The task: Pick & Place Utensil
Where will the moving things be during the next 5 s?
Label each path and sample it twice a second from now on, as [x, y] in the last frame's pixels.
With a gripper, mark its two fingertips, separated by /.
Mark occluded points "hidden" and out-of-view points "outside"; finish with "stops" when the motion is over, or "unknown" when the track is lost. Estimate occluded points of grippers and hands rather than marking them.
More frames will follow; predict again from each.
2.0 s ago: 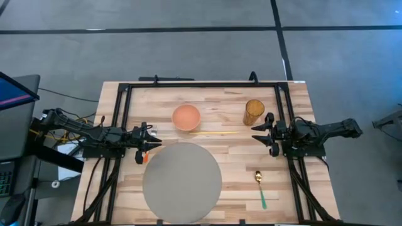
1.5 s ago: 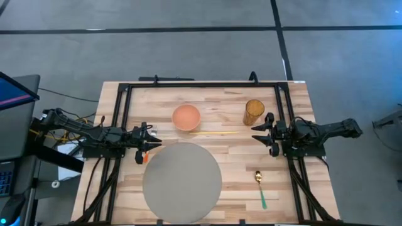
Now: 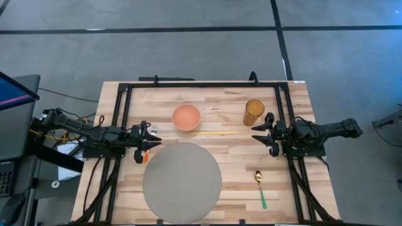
orange bowl: [186, 118] [186, 118] [186, 118] [186, 118] [186, 118] [186, 118] [186, 116] [187, 118] [187, 134] [185, 169] [182, 178]
robot's left gripper: [161, 140]/[161, 143] [161, 139]/[161, 142] [160, 135]/[160, 140] [165, 123]/[165, 130] [176, 118]/[178, 123] [183, 125]/[184, 130] [183, 122]/[184, 128] [185, 126]/[185, 130] [188, 148]/[188, 149] [183, 186]/[183, 186] [178, 193]/[178, 193]
robot's right gripper: [252, 136]/[251, 129] [252, 136]/[251, 129] [257, 126]/[256, 120] [260, 122]/[259, 113] [233, 119]/[235, 111] [230, 109]/[234, 102] stops

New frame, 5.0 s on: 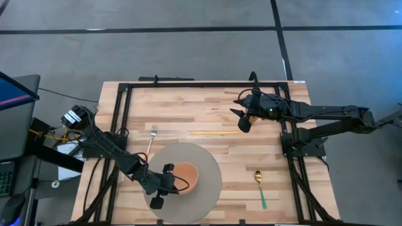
fork with orange handle: [150, 144] [150, 144] [150, 144] [150, 144] [150, 144] [151, 143] [156, 145] [169, 143] [168, 178] [170, 180] [171, 181]
robot's left gripper: [178, 193]/[178, 193] [178, 190]/[177, 194] [178, 180]/[178, 185] [154, 145]/[156, 148] [148, 145]/[151, 147] [149, 144]/[151, 146] [155, 147]/[155, 147] [169, 146]/[169, 146] [168, 177]/[168, 177] [168, 180]/[169, 181] [172, 173]/[174, 175]
robot's right gripper: [230, 109]/[233, 102] [230, 109]/[233, 102] [230, 109]/[233, 102] [230, 109]/[233, 102] [230, 109]/[233, 102] [230, 110]/[233, 102] [228, 121]/[229, 115] stops

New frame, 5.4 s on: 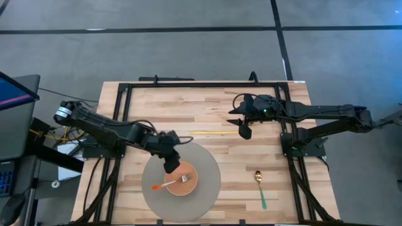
gold spoon with green handle: [261, 190] [261, 190] [261, 190] [261, 190] [261, 190] [260, 190] [255, 185] [251, 182] [229, 177] [210, 175] [201, 176]
robot's left gripper: [179, 155]/[180, 158] [172, 130]/[173, 133] [158, 117]/[160, 120] [159, 117]/[160, 119] stops
robot's right gripper: [227, 120]/[228, 113] [238, 136]/[241, 130] [255, 147]/[260, 143] [261, 174]/[266, 172] [260, 191]/[265, 188] [259, 191]/[262, 189] [255, 186]/[255, 186] [251, 182]/[251, 182] [232, 172]/[232, 172] [209, 177]/[209, 177] [200, 176]/[200, 176]

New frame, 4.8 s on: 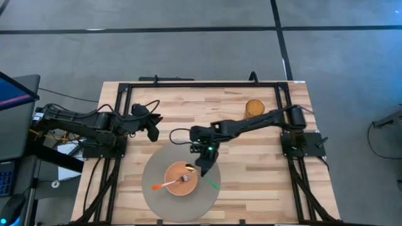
gold spoon with green handle: [202, 176] [199, 175] [198, 176] [196, 177] [185, 182] stops
amber tumbler: [253, 112] [253, 112] [253, 112] [253, 112] [253, 112] [253, 112] [253, 112] [253, 112] [253, 112] [247, 116] [238, 122]
robot's right gripper: [203, 177]/[203, 177] [199, 176]/[199, 176] [198, 178]/[198, 177] [197, 176]/[198, 175] [194, 175]/[196, 174] [191, 160]/[190, 159] [214, 134]/[213, 129] [247, 119]/[249, 114] [247, 118]/[250, 114] [246, 120]/[246, 119] [238, 126]/[238, 126]

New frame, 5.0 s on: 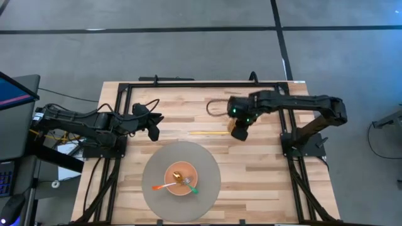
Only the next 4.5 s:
amber tumbler: [238, 122] [214, 148] [210, 155] [209, 155] stops
robot's right gripper: [238, 126]/[238, 126] [222, 153]/[222, 153] [218, 162]/[218, 161] [218, 162]/[217, 160] [216, 164]/[212, 158] [212, 162]/[208, 154] [225, 136]/[223, 128] [218, 129]/[217, 122] [205, 133]/[205, 127] [199, 137]/[198, 133]

